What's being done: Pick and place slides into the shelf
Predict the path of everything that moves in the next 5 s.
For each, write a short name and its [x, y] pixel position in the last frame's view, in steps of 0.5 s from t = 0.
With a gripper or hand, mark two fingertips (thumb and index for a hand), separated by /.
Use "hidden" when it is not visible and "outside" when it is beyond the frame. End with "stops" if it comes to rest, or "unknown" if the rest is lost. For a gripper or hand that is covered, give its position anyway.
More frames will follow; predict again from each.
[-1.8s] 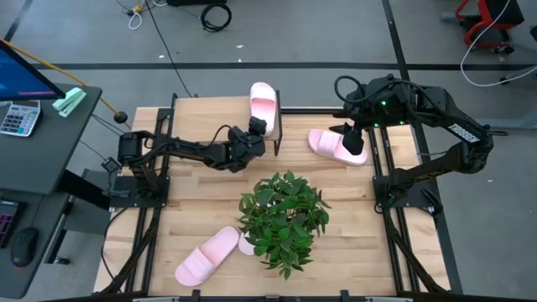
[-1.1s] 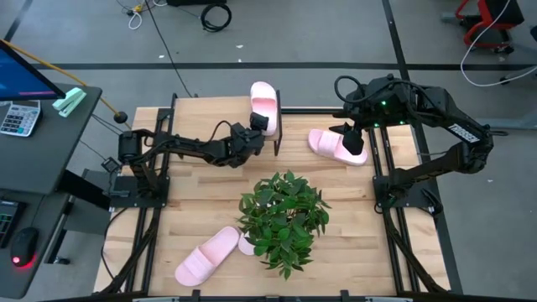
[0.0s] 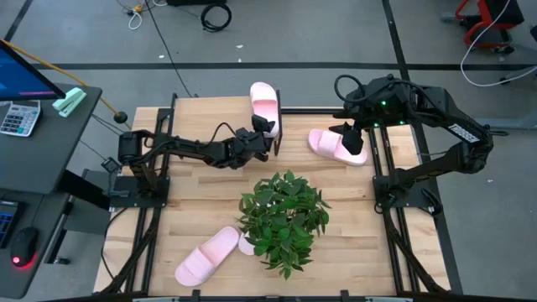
robot's left gripper: [275, 131]/[275, 121] [275, 134]/[274, 125] [276, 143]/[275, 135] [255, 144]/[255, 137] [223, 131]/[224, 126] [212, 126]/[214, 121] stops
robot's right gripper: [328, 129]/[332, 118] [332, 133]/[336, 122] [334, 137]/[338, 125] [342, 143]/[346, 132] [339, 148]/[345, 141] [347, 143]/[355, 137] [342, 143]/[350, 138] [341, 136]/[351, 132] [341, 138]/[350, 135] [331, 138]/[341, 139] [325, 137]/[333, 141]

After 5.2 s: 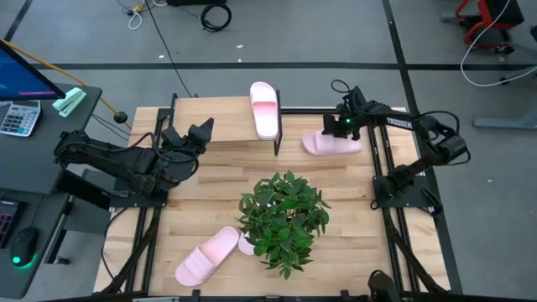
pink slide sandal: [332, 143] [323, 138] [325, 138] [328, 139] [330, 139] [339, 105] [344, 78] [332, 80] [316, 79] [293, 74] [270, 68]
robot's left gripper: [211, 123]/[213, 118] [210, 123]/[212, 118] [210, 123]/[212, 118] [211, 125]/[213, 121] [211, 125]/[213, 121] [211, 126]/[213, 121] [207, 122]/[210, 119] [216, 121]/[223, 120] [241, 98]/[243, 106] [233, 79]/[236, 88] [237, 78]/[241, 89]
robot's right gripper: [321, 133]/[327, 135] [320, 128]/[320, 128] [330, 130]/[331, 130] [329, 132]/[335, 132] [318, 136]/[325, 136] [324, 114]/[324, 114] [351, 64]/[351, 65] [343, 67]/[343, 67] [324, 58]/[324, 59] [290, 46]/[290, 46] [268, 62]/[268, 62]

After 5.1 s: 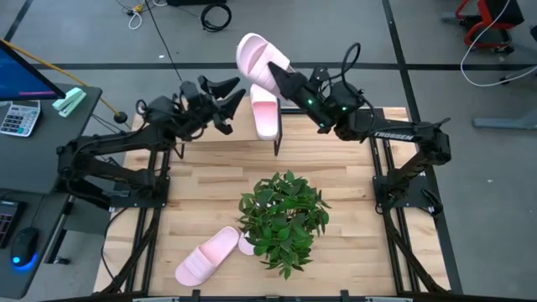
pink slide sandal: [266, 67] [265, 69] [263, 73] [263, 73] [264, 74] [263, 75] [251, 77] [239, 79] [235, 88] [234, 93] [235, 96]
robot's left gripper: [239, 78]/[244, 89] [239, 71]/[244, 80] [241, 70]/[245, 78] [242, 72]/[243, 74] [242, 72]/[243, 74] [232, 63]/[233, 65] [219, 57]/[219, 58] [220, 50]/[220, 50] [225, 62]/[225, 61] [225, 73]/[226, 73] [229, 77]/[230, 77]
robot's right gripper: [270, 62]/[270, 62] [269, 64]/[269, 64] [266, 68]/[266, 69] [263, 71]/[263, 72] [259, 77]/[260, 76] [262, 87]/[265, 86] [304, 81]/[305, 78] [303, 96]/[306, 92] [292, 110]/[295, 105] [284, 116]/[288, 111] [285, 115]/[289, 110]

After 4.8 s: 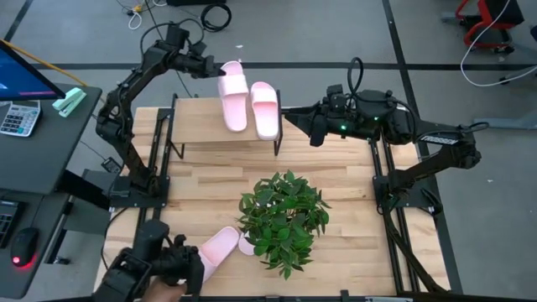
pink slide sandal: [264, 111] [265, 112] [267, 114] [269, 116] [271, 118] [273, 121] [274, 122] [275, 124] stops
pink slide sandal: [233, 96] [237, 96] [242, 99] [243, 104] [244, 107] [245, 111] [246, 112] stops
wooden shelf with black legs: [226, 121] [226, 122] [228, 123] [229, 125] [230, 126] [232, 128] [233, 129] stops
human hand: [185, 288]/[176, 274] [191, 288]/[182, 275] [198, 290]/[188, 277] [201, 293]/[193, 279] [205, 293]/[197, 281] [209, 294]/[202, 281] [213, 294]/[207, 282] [218, 296]/[212, 284] stops
robot's left gripper: [226, 75]/[227, 74] [231, 77]/[231, 77] [233, 76]/[235, 75] [234, 83]/[235, 83] [233, 86]/[234, 85] [238, 93]/[239, 93] [238, 93]/[240, 93] [241, 91]/[244, 92] stops

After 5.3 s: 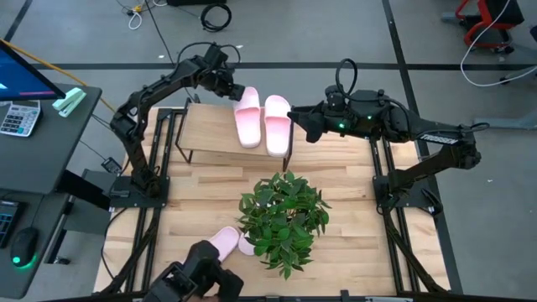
robot's left gripper: [235, 94]/[242, 96] [232, 84]/[238, 85] [218, 99]/[219, 99] [222, 106]/[222, 107] [226, 109]/[226, 109] [233, 107]/[233, 107] [239, 105]/[239, 105] [232, 105]/[232, 105] [234, 106]/[234, 106] [237, 109]/[237, 109] [241, 109]/[241, 109]

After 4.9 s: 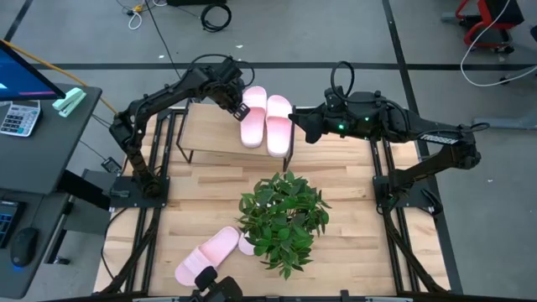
robot's left gripper: [241, 109]/[241, 109] [241, 110]/[241, 110] [241, 109]/[242, 110] [239, 108]/[240, 110] [237, 107]/[239, 110] [232, 98]/[235, 102] [250, 98]/[252, 107] [249, 99]/[251, 111] [254, 104]/[255, 115] [256, 103]/[257, 108] [255, 105]/[255, 105]

